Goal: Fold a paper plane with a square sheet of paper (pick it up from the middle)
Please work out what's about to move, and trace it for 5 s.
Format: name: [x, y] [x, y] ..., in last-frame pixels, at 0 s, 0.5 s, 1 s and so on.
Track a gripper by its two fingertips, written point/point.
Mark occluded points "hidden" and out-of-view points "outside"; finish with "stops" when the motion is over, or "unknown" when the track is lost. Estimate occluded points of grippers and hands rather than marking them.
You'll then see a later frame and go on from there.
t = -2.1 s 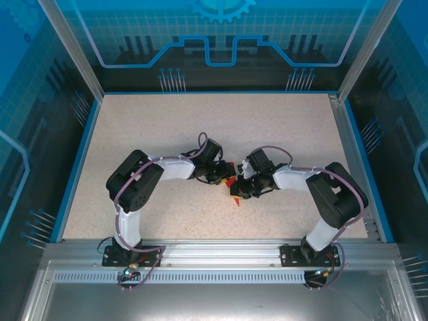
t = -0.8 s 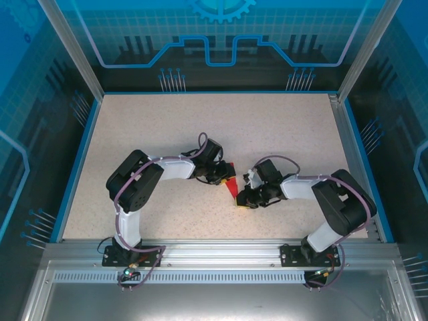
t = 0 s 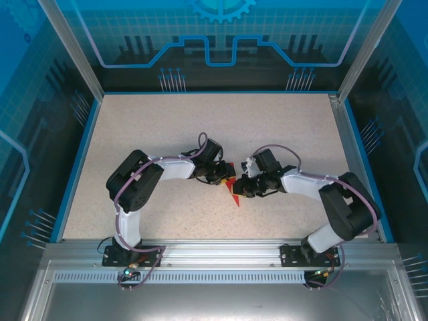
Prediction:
robot's left gripper: [227, 180]/[233, 177] [227, 180]/[233, 177] [227, 180]/[233, 176] [227, 174]/[235, 170] [229, 180]/[236, 177] [228, 182]/[234, 179] [224, 176]/[230, 173] [220, 169]/[226, 166] [212, 158]/[218, 154] [217, 155]/[224, 151] [227, 173]/[233, 170]

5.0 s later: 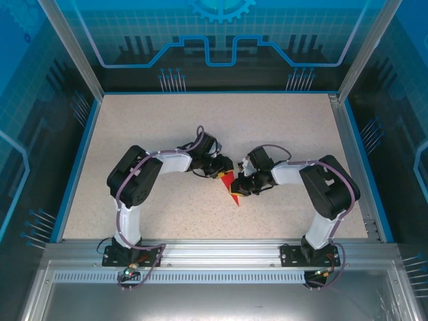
robot's right gripper: [231, 193]/[232, 193] [230, 188]/[231, 189] [227, 189]/[229, 190] [230, 193]/[232, 194] [236, 201]/[238, 201] [233, 193]/[236, 194] [233, 203]/[235, 203] [238, 208]/[240, 209] [232, 189]/[235, 190] [231, 193]/[234, 194] [233, 194]/[235, 194]

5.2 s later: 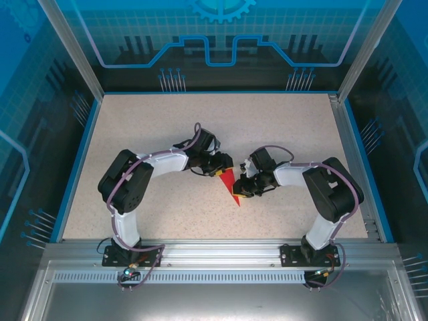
robot's left gripper: [224, 172]/[232, 168] [225, 177]/[232, 173] [222, 175]/[229, 171] [212, 165]/[219, 161] [206, 161]/[214, 156] [211, 171]/[221, 166] [217, 171]/[231, 167] [219, 172]/[234, 170] [218, 174]/[233, 172] [214, 177]/[225, 176] [209, 180]/[219, 179]
robot's right gripper: [233, 194]/[235, 194] [233, 194]/[235, 194] [234, 194]/[235, 195] [234, 194]/[235, 195] [232, 193]/[234, 194] [238, 179]/[243, 181] [255, 183]/[262, 187] [253, 183]/[260, 187] [251, 185]/[259, 188] [249, 185]/[257, 189] [235, 183]/[243, 186]

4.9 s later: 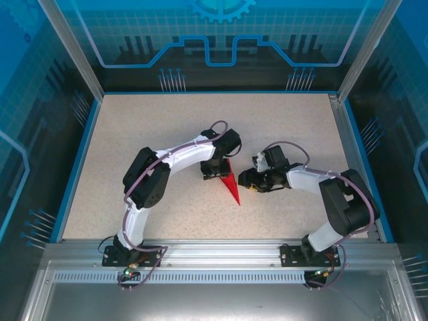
red paper plane: [227, 177] [227, 178] [227, 178] [226, 178] [225, 179] [225, 179] [226, 178] [228, 166] [230, 157] [229, 160] [227, 160]
robot's left gripper: [210, 179]/[220, 178] [209, 181]/[219, 179] [209, 181]/[218, 180] [209, 179]/[218, 178] [207, 177]/[216, 175] [206, 177]/[216, 175] [204, 178]/[214, 177] [190, 173]/[200, 169] [183, 175]/[193, 171] stops
robot's right gripper: [238, 183]/[246, 186] [229, 182]/[237, 184] [228, 184]/[234, 185] [226, 187]/[230, 188] [223, 187]/[230, 187] [224, 187]/[230, 187] [226, 187]/[231, 187] [230, 175]/[231, 174] [231, 165]/[233, 165] [231, 168]/[235, 168] [227, 169]/[235, 168]

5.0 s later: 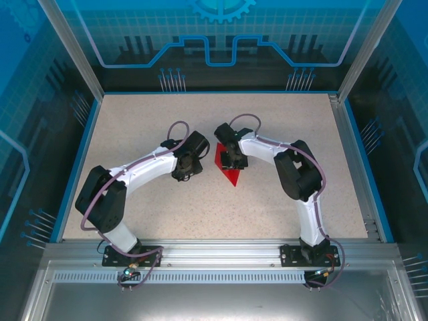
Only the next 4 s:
robot's left gripper: [183, 175]/[193, 170] [183, 175]/[193, 170] [183, 175]/[193, 170] [169, 164]/[187, 157] [123, 160]/[146, 150] [126, 152]/[149, 146] [131, 154]/[154, 150] stops
robot's right gripper: [227, 169]/[235, 168] [225, 168]/[236, 167] [224, 155]/[239, 155] [278, 135]/[301, 138] [292, 154]/[313, 156] [278, 153]/[299, 151] stops

